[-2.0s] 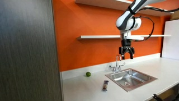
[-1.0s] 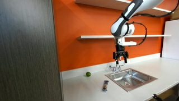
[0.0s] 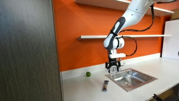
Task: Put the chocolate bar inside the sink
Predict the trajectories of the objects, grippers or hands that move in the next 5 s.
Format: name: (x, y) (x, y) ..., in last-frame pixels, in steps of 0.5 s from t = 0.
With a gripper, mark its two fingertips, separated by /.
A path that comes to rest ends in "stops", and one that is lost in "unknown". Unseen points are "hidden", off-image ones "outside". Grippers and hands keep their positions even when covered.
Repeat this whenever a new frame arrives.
gripper: (118, 71)/(110, 73) (117, 75)/(109, 77) (114, 79)/(106, 80) (113, 82)/(105, 83) (113, 82)/(105, 83) (114, 84)/(106, 85) (112, 84)/(104, 85) stops

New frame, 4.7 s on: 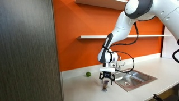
wrapped chocolate bar: (105, 86) (105, 86) (105, 86) (106, 85) (106, 85) (107, 84) (109, 82) (114, 82) (119, 81) (124, 81) (128, 81)
gripper: (111, 85)/(103, 84) (112, 85)/(103, 85) (111, 86)/(103, 85) (108, 86)/(105, 86) (108, 86)/(105, 86) (109, 85)/(106, 85) (110, 83)/(107, 83) (116, 82)/(113, 82) (120, 81)/(117, 82) (125, 81)/(122, 81) (130, 80)/(126, 80)

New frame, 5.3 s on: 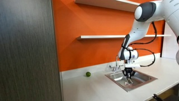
wrapped chocolate bar: (129, 80) (127, 82) (125, 84) (125, 86) stops
gripper: (130, 80)/(127, 80) (128, 82)/(126, 82) (127, 85)/(124, 85) (126, 87)/(123, 87) (127, 87)/(122, 87) (128, 85)/(120, 85) (127, 84)/(120, 83) (127, 82)/(120, 82) (127, 80)/(119, 80) stops

